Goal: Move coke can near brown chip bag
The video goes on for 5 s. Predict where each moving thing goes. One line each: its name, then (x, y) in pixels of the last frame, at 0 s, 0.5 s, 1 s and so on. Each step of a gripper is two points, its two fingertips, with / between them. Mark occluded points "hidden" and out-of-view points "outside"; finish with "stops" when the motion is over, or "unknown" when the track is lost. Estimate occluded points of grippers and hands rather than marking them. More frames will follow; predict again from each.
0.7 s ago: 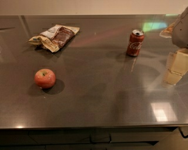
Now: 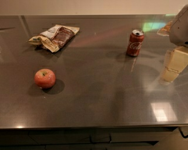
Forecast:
robot gripper: (163, 82)/(158, 33) (152, 69)/(152, 30) (141, 56)/(146, 28) (133, 46)/(141, 26) (134, 41)/(139, 26) (134, 40)/(138, 27) (135, 43)/(138, 30) (136, 47)/(138, 33) (134, 49)/(136, 35) (132, 49)/(133, 37) (131, 46)/(132, 40)

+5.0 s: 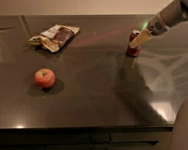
red coke can: (135, 43) (132, 40) (123, 38) (110, 37) (97, 35) (92, 34) (86, 32) (81, 32) (76, 34) (73, 35) (72, 37)
robot gripper: (131, 46)/(132, 40) (130, 42)/(130, 36) (121, 39)/(121, 34) (108, 38)/(109, 33) (95, 36)/(97, 31) (89, 35)/(92, 30) (83, 33)/(86, 29) (77, 32)/(81, 28) (72, 34)/(76, 30) (69, 36)/(73, 31) (68, 37)/(72, 33)

